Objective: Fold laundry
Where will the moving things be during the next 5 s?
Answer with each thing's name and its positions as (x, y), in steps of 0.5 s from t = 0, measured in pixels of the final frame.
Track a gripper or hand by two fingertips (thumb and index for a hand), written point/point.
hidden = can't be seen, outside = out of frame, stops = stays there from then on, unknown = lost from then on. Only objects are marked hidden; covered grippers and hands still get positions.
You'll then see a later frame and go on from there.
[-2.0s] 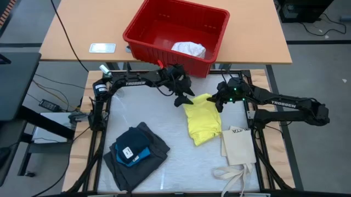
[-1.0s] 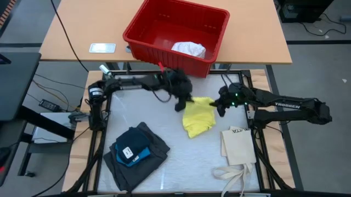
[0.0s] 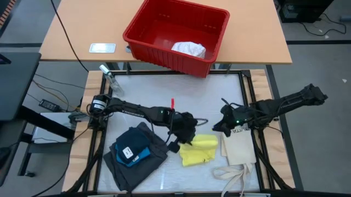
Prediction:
yellow shirt: (199, 150) (193, 162) (188, 166) (193, 149) (192, 139) (191, 141) (195, 145) (199, 147) (204, 149) stops
white cloth: (189, 51) (189, 51) (189, 51) (189, 51) (189, 51) (189, 51) (189, 51) (189, 51) (189, 51) (189, 53) (190, 60)
red plastic crate: (177, 35) (177, 35) (177, 35) (177, 35) (177, 35) (177, 35) (177, 35) (177, 35) (177, 35) (176, 36) (177, 48)
hand on the left: outside outside outside outside outside outside outside outside (138, 167)/(134, 161) (150, 189)/(145, 182) outside
robot's left gripper: (193, 143)/(192, 144) (187, 157)/(185, 158) (182, 164)/(179, 168) (192, 141)/(191, 147) (189, 123)/(189, 129) (182, 94)/(184, 99) (171, 68)/(174, 72) (155, 40)/(159, 43) (147, 36)/(151, 38) (161, 50)/(164, 52) (171, 53)/(173, 56)
robot's right gripper: (213, 131)/(214, 128) (200, 158)/(201, 156) (194, 170)/(195, 169) (201, 143)/(202, 142) (194, 136)/(195, 135) (186, 142)/(186, 142) (194, 142)/(194, 142) (202, 130)/(202, 130) (196, 78)/(196, 77) (187, 45)/(187, 44) (200, 56)/(200, 56)

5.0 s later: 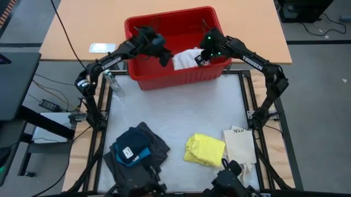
white cloth: (190, 60) (191, 62) (191, 62) (191, 62) (191, 55) (203, 34) (217, 44) (204, 68) (195, 91) (197, 100) (198, 98)
red plastic crate: (177, 48) (177, 48) (177, 48) (177, 48) (177, 48) (177, 48) (177, 48) (176, 36) (176, 31) stops
hand on the left: outside (143, 184)/(139, 179) (143, 186)/(139, 180) (143, 187)/(139, 181) (140, 193)/(136, 188) outside outside (161, 193)/(159, 186) (156, 192)/(152, 188) outside outside
hand on the right: outside (218, 191)/(222, 186) (217, 181)/(221, 176) (216, 170)/(221, 165) (222, 167)/(228, 161) outside outside outside outside outside outside
robot's left gripper: (171, 53)/(173, 56) (161, 44)/(163, 47) (160, 47)/(162, 50) (159, 47)/(161, 50) (160, 45)/(162, 48) (172, 60)/(172, 66) (180, 93)/(180, 98) (178, 64)/(179, 68) (169, 58)/(170, 60) (172, 59)/(173, 61) (174, 68)/(175, 70)
robot's right gripper: (200, 56)/(200, 56) (195, 55)/(196, 54) (195, 51)/(200, 45) (196, 62)/(200, 58) (198, 45)/(199, 45) (219, 20)/(220, 19) (233, 35)/(234, 34) (221, 70)/(221, 69) (203, 106)/(204, 105) (201, 108)/(202, 107) (207, 96)/(210, 94)

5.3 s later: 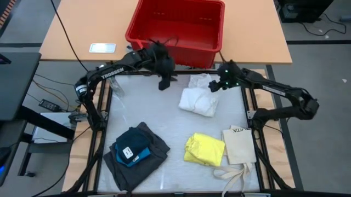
white cloth: (199, 96) (199, 96) (200, 97) (198, 100) (194, 106) (191, 109) stops
robot's left gripper: (177, 76)/(177, 80) (183, 102)/(181, 106) (187, 106)/(185, 112) (182, 107)/(182, 108) (183, 118)/(183, 120) (182, 112)/(183, 116) (182, 111)/(183, 116) (179, 107)/(180, 112) (179, 91)/(180, 96) (181, 88)/(181, 92) (185, 100)/(185, 104)
robot's right gripper: (208, 88)/(215, 86) (206, 109)/(209, 104) (207, 114)/(210, 108) (212, 123)/(213, 119) (208, 126)/(208, 121) (205, 135)/(204, 126) (200, 131)/(199, 122) (199, 123)/(199, 121) (200, 121)/(200, 121) (199, 105)/(199, 105) (198, 102)/(199, 102)

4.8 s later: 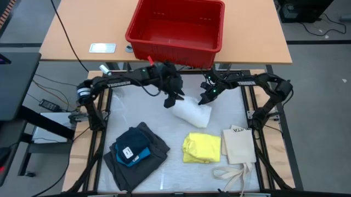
red plastic crate: (176, 31) (176, 31) (176, 31) (176, 31) (176, 31) (176, 31) (176, 31) (177, 41) (177, 44) stops
hand on the right: outside outside outside outside outside (217, 190)/(223, 186) (220, 181)/(227, 176) outside outside outside outside
robot's left gripper: (184, 95)/(183, 99) (186, 103)/(186, 107) (187, 104)/(188, 108) (180, 113)/(181, 117) (182, 91)/(183, 95) (156, 25)/(159, 28) (151, 36)/(154, 37) (162, 53)/(165, 55) (167, 63)/(169, 67) (174, 78)/(175, 81) (169, 106)/(176, 112)
robot's right gripper: (198, 106)/(199, 105) (204, 91)/(205, 90) (195, 111)/(196, 110) (197, 124)/(197, 124) (195, 107)/(195, 107) (195, 49)/(195, 49) (200, 47)/(200, 47) (213, 58)/(213, 58) (218, 61)/(218, 61) (214, 79)/(217, 76) (208, 111)/(213, 107)

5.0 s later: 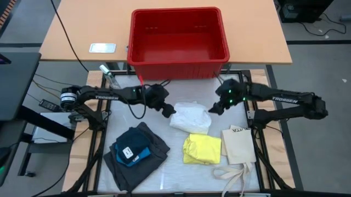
white cloth: (191, 117) (190, 117) (188, 117) (185, 112) (183, 82) (183, 40) (190, 44) (189, 53) stops
hand on the left: outside outside outside outside outside outside (175, 173)/(169, 168) (168, 178)/(162, 170) outside outside outside
hand on the right: outside outside outside outside outside outside (221, 166)/(229, 161) (229, 172)/(238, 167) outside outside outside
robot's left gripper: (169, 106)/(176, 112) (171, 110)/(178, 115) (176, 115)/(180, 119) (181, 115)/(182, 116) (180, 84)/(180, 85) (173, 38)/(174, 39) (180, 45)/(183, 46) (174, 44)/(178, 47) (178, 59)/(180, 64) (188, 112)/(189, 119) (193, 136)/(194, 142)
robot's right gripper: (208, 111)/(213, 107) (202, 118)/(207, 115) (194, 121)/(198, 119) (187, 115)/(188, 114) (188, 85)/(189, 84) (192, 37)/(193, 36) (200, 43)/(203, 42) (209, 36)/(218, 33) (205, 92)/(205, 87) (206, 136)/(205, 130) (204, 144)/(204, 137)

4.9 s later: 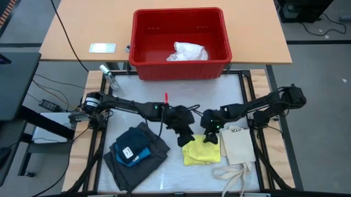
yellow shirt: (201, 150) (199, 157) (193, 143) (191, 133) (189, 120) (188, 101) (186, 82) (199, 34) (196, 40) stops
hand on the right: outside outside outside outside outside outside outside (220, 179)/(229, 174) (218, 170)/(229, 166) outside outside
robot's left gripper: (193, 133)/(195, 139) (190, 142)/(192, 148) (188, 138)/(190, 145) (176, 135)/(179, 140) (176, 132)/(179, 137) (177, 122)/(180, 127) (169, 80)/(172, 85) (155, 52)/(159, 56) (149, 50)/(153, 53) (145, 59)/(149, 63) (145, 104)/(150, 110)
robot's right gripper: (204, 143)/(205, 135) (204, 151)/(204, 149) (197, 138)/(197, 137) (194, 130)/(197, 125) (183, 138)/(187, 135) (184, 127)/(185, 125) (188, 86)/(190, 84) (197, 34)/(199, 34) (195, 40)/(201, 42) (207, 30)/(216, 30) (206, 64)/(211, 60)

